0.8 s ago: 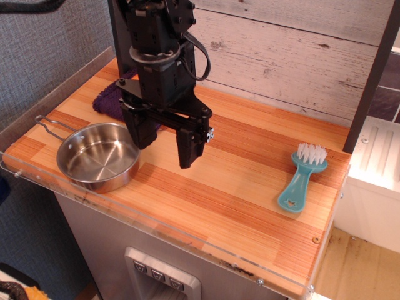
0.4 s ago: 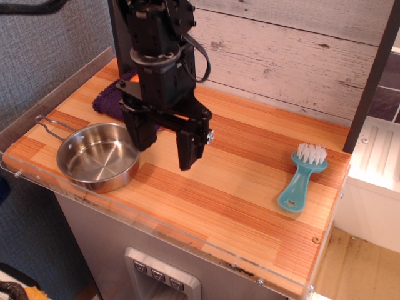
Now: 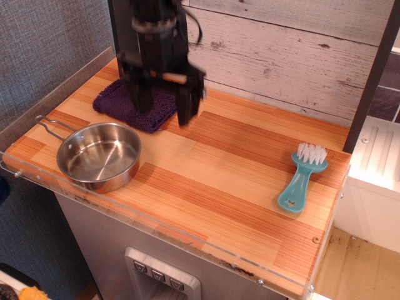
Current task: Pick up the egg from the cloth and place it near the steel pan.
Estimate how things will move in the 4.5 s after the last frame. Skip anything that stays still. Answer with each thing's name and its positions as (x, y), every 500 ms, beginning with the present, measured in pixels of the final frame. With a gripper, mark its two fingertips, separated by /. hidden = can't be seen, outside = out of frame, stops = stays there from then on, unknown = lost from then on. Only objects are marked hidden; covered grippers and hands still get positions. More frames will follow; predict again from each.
orange egg-like toy: hidden (141, 85) (142, 85) (144, 86) (146, 83) (165, 122) (166, 186) (175, 189) (186, 179) (191, 172)
black robot gripper: (143, 113)/(184, 124) (127, 78)/(164, 84) (126, 80)/(160, 86) (129, 91)/(158, 97) (129, 94)/(158, 101) (149, 136)/(179, 146) (149, 197)/(177, 211) (149, 208)/(184, 231) (141, 189)/(182, 215) (138, 166)/(183, 189)

